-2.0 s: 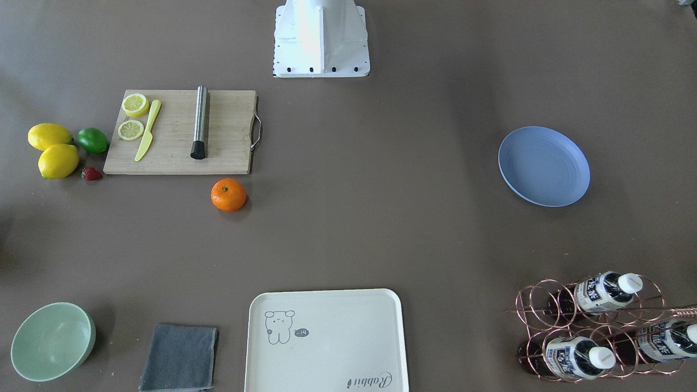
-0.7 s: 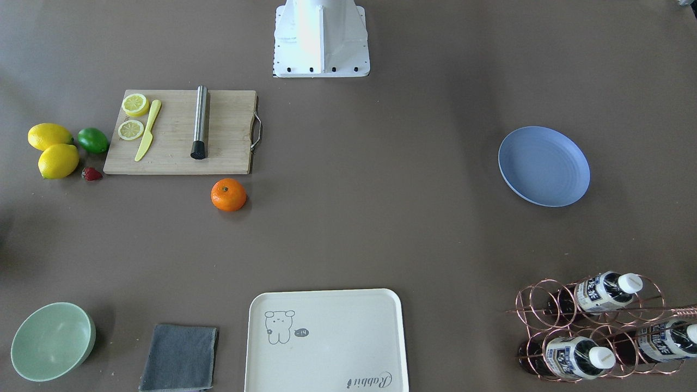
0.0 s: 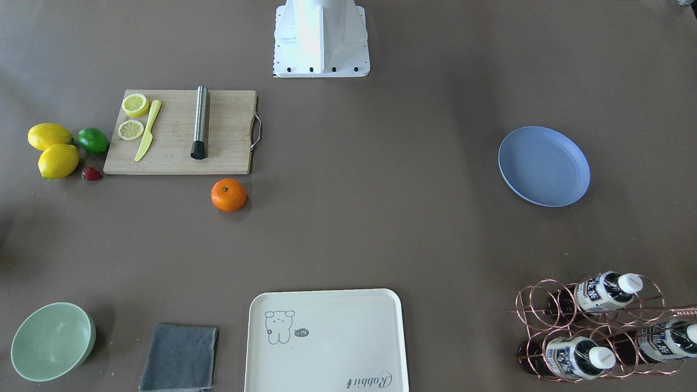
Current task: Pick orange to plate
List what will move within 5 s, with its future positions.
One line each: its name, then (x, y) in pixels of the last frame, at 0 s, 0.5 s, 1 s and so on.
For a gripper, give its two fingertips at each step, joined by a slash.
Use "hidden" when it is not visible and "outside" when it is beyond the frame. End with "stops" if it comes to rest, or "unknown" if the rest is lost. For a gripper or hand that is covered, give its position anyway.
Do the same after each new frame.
blue plate: (543, 166) (543, 166) (543, 166) (543, 166) (543, 166) (543, 166) (543, 166) (538, 166) (531, 166) (524, 167) (462, 169)
robot's left gripper: outside outside outside outside outside (681, 136)/(647, 134) (630, 167)/(601, 162) (601, 175)/(575, 168) (587, 175)/(576, 172) (568, 171)/(566, 170) (531, 173)/(530, 173)
robot's right gripper: outside outside outside outside outside outside outside outside outside (15, 162)/outside (99, 162)/(50, 170)

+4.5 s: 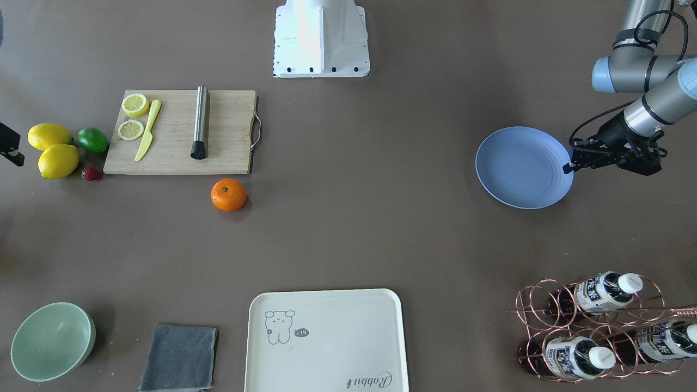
blue plate: (524, 167) (462, 169) (401, 172) (379, 172) (358, 171) (336, 169) (327, 169) stops
orange: (229, 195) (229, 195) (229, 195) (229, 195) (229, 195) (230, 196) (246, 188) (277, 174) (307, 160) (326, 164) (331, 169)
robot's left gripper: (568, 171)/(566, 170) (531, 173)/(530, 173) (451, 164)/(449, 164) (385, 162)/(384, 162) (372, 158)/(370, 158) (370, 157)/(369, 157) (371, 157)/(369, 157) (387, 158)/(366, 160) (441, 163)/(409, 164) (459, 165)/(426, 166) (459, 165)/(426, 166)
robot's right gripper: (15, 162)/outside (99, 162)/(50, 170) (183, 154)/(138, 160) (221, 159)/(179, 165) (243, 185)/(202, 192) (246, 195)/(208, 203) (246, 194)/(211, 201) (259, 185)/(226, 192) (322, 158)/(288, 162) (345, 167)/(315, 171) (347, 167)/(314, 171)

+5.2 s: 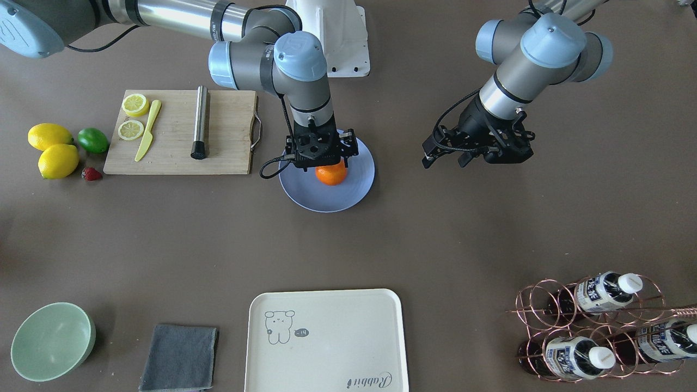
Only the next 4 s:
robot's left gripper: (459, 164)/(425, 165) (530, 173)/(491, 170) (682, 164)/(636, 156) outside outside outside outside stops
robot's right gripper: (347, 167)/(310, 171) (256, 175)/(209, 182) (37, 192)/outside outside outside outside stops

